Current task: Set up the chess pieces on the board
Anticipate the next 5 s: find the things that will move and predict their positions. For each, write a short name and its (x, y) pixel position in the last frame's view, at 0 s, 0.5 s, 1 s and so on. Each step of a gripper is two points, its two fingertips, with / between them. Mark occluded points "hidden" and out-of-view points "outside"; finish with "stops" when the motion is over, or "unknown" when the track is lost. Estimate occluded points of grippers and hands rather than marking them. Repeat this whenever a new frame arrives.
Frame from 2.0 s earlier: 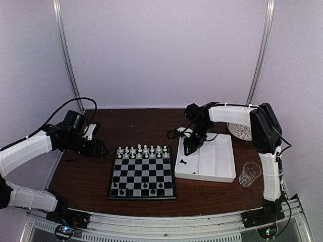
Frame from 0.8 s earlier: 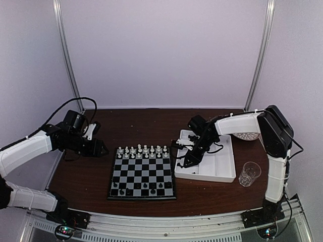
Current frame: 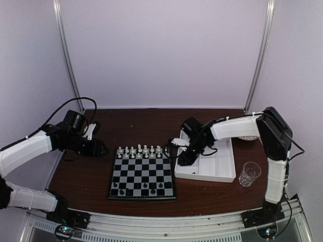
robot's left gripper: (99, 152)/(108, 152) (99, 152)/(108, 152) (99, 153)/(109, 153) (101, 151)/(110, 151) (102, 150)/(110, 150) (105, 150)/(113, 149) (144, 155)/(152, 154) (177, 158)/(184, 154) (182, 159)/(187, 155) (184, 159)/(187, 157) (186, 157)/(187, 155)
robot's right gripper: (181, 165)/(183, 162) (179, 164)/(183, 160) (182, 158)/(183, 157) (183, 158)/(185, 156) (185, 160)/(188, 157) (189, 161)/(190, 159) (189, 153)/(190, 152) (187, 161)/(187, 160) (187, 162)/(187, 160) (186, 162)/(187, 160) (188, 161)/(189, 158)

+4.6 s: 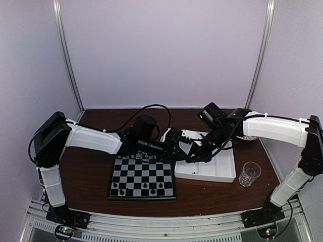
black chess piece: (184, 158) (184, 150) (184, 141) (184, 137) (184, 134) (183, 134) (184, 135) hidden hidden hidden hidden
robot's left gripper: (185, 158)/(187, 157) (186, 155)/(187, 153) (183, 141)/(184, 139) (182, 133)/(182, 130) (183, 134)/(183, 131) (183, 132)/(182, 130) (165, 142)/(168, 129) (93, 94)/(113, 95) (82, 115)/(101, 120) stops
robot's right gripper: (187, 162)/(187, 160) (189, 158)/(190, 154) (195, 143)/(196, 138) (188, 139)/(190, 135) (184, 136)/(186, 134) (184, 133)/(185, 133) (185, 138)/(185, 137) (164, 181)/(163, 179) (161, 195)/(160, 193) (165, 193)/(164, 191) (164, 193)/(163, 191)

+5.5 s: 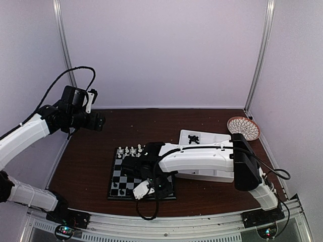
robot's left gripper: (86, 116)/(105, 121) (87, 117)/(105, 121) (87, 117)/(106, 122) (88, 117)/(106, 122) (88, 118)/(107, 123) (93, 121)/(110, 126) (96, 123)/(112, 128) (97, 124)/(112, 128) stops
robot's right gripper: (163, 192)/(162, 190) (163, 191)/(162, 190) (162, 191)/(161, 188) (163, 192)/(161, 188) (163, 189)/(160, 181) (186, 142)/(187, 136) (192, 142)/(194, 139) (192, 139)/(194, 136) (193, 140)/(195, 138) stops

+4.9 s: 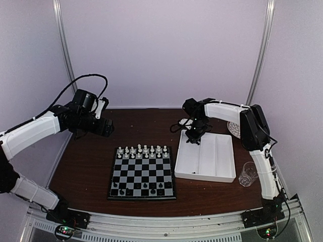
tall black chess piece: (195, 141) (196, 143) (193, 124) (190, 105) (189, 93) (190, 89) hidden hidden hidden hidden (183, 89)
robot's left gripper: (98, 125)/(113, 129) (100, 125)/(114, 129) (133, 114)/(146, 122) (177, 106)/(189, 118) (179, 95)/(191, 103) (183, 95)/(193, 101) (188, 94)/(196, 99) (190, 96)/(197, 100) (191, 94)/(197, 98) (191, 94)/(194, 96) (185, 96)/(188, 98)
robot's right gripper: (193, 142)/(196, 139) (194, 143)/(196, 141) (188, 104)/(190, 104) (185, 102)/(186, 104) (190, 91)/(190, 93) (191, 88)/(191, 91) (192, 87)/(192, 90) (193, 87)/(193, 90) (193, 87)/(193, 90) (193, 87)/(193, 90) (205, 82)/(205, 90)

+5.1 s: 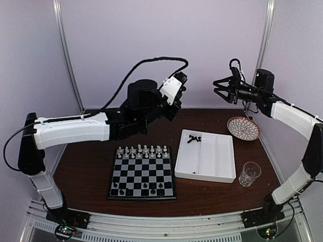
tall black chess piece: (183, 89) (152, 122) (140, 169) (136, 184) (137, 189) (141, 190) (143, 191) stops
robot's left gripper: (178, 93)/(180, 95) (147, 127)/(149, 129) (136, 170)/(137, 172) (134, 183)/(135, 185) (132, 188)/(133, 189) (139, 188)/(140, 190) (140, 189)/(141, 191) stops
robot's right gripper: (213, 83)/(214, 90) (219, 97)/(221, 101) (219, 99)/(221, 102) (218, 100)/(220, 103) stops

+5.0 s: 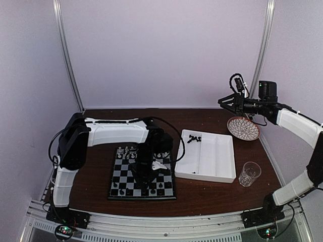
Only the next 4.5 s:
black pawn: (195, 138) (195, 138) (195, 138) (195, 138) (195, 138) hidden hidden hidden (188, 131) (188, 136)
black pawn: (190, 141) (190, 141) (190, 141) (190, 141) (190, 141) (190, 141) (189, 141) (190, 144) (195, 147) (193, 150)
robot's left gripper: (141, 189)/(143, 192) (140, 178)/(146, 184) (139, 128)/(150, 139) (135, 131)/(147, 139) (129, 134)/(141, 141) (128, 136)/(140, 144) (128, 137)/(140, 144) (134, 139)/(146, 145) (160, 147)/(170, 149) (179, 141)/(187, 140)
robot's right gripper: (219, 102)/(220, 105) (219, 102)/(221, 105) (203, 127)/(206, 124) (197, 137)/(200, 133) (195, 139)/(194, 133) (196, 140)/(194, 134) (195, 143)/(193, 137) (195, 145)/(194, 142) (193, 135)/(193, 132) (192, 140)/(193, 138)

